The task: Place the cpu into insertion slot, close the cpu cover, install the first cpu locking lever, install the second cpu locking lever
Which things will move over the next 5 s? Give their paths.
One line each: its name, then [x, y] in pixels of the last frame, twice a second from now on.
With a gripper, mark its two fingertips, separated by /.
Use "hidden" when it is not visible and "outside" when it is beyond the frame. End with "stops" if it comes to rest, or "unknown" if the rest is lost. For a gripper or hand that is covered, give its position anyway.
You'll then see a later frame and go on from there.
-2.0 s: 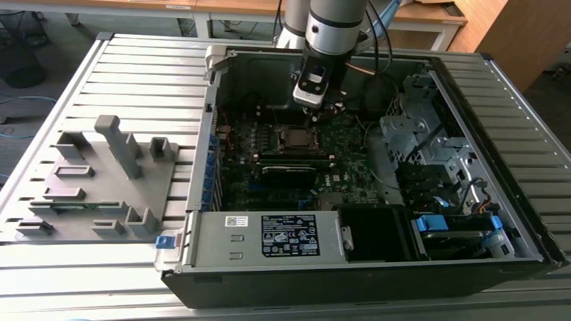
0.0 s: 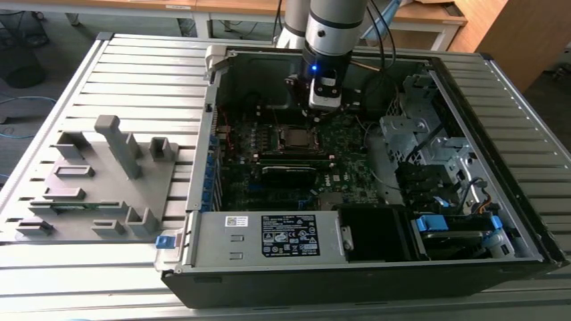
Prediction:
gripper: [313, 127]/[312, 127] [313, 127]/[312, 127] [313, 128]/[312, 127] [313, 128]/[312, 128] [313, 128]/[312, 128] [313, 128]/[312, 128] [313, 129]/[312, 129] [312, 129]/[312, 129] [309, 130]/[308, 130] [306, 133]/[305, 133] [301, 133]/[301, 133]

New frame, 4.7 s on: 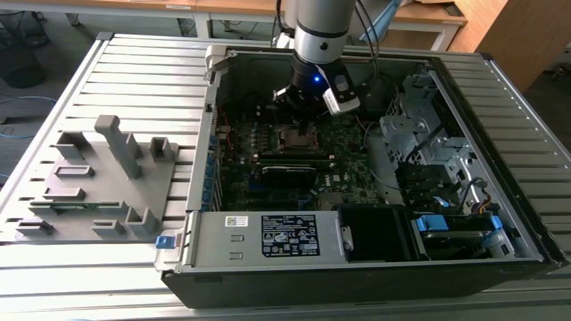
metal CPU locking lever: [310, 138] [306, 139] [304, 139] [302, 140] [300, 141] [299, 141] stops
gripper: [304, 133]/[304, 133] [299, 133]/[299, 133] [297, 134]/[296, 134] [293, 134]/[293, 134] [290, 136]/[289, 136] [289, 136]/[289, 136] [290, 137]/[289, 137] [289, 137]/[288, 137] stops

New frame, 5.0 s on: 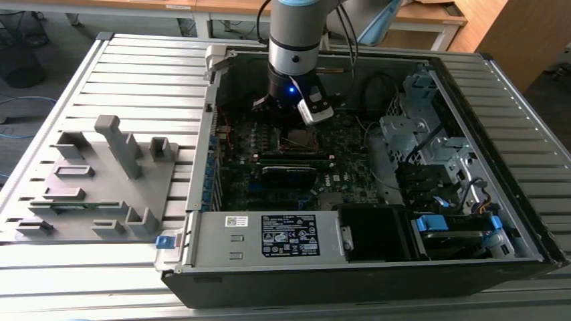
gripper: [287, 141]/[287, 141] [287, 141]/[287, 141] [287, 141]/[286, 141] [287, 141]/[286, 141] [287, 140]/[287, 140] [287, 137]/[287, 137] [287, 137]/[287, 137] [291, 137]/[290, 137] [298, 136]/[298, 136] stops

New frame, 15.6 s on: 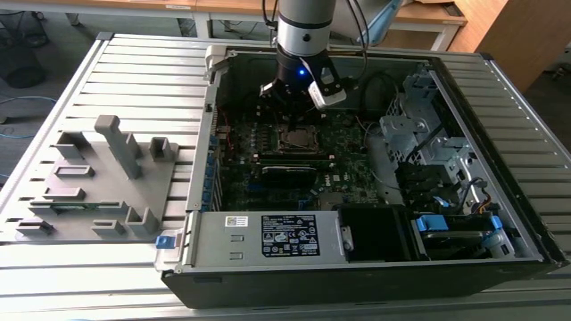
gripper: [295, 129]/[294, 129] [293, 129]/[293, 129] [292, 129]/[291, 129] [292, 129]/[291, 129] [291, 129]/[291, 129] [289, 129]/[288, 129] [287, 129]/[286, 130] [284, 130]/[284, 130] [284, 130]/[284, 130] [282, 130]/[282, 130] [279, 130]/[279, 130]

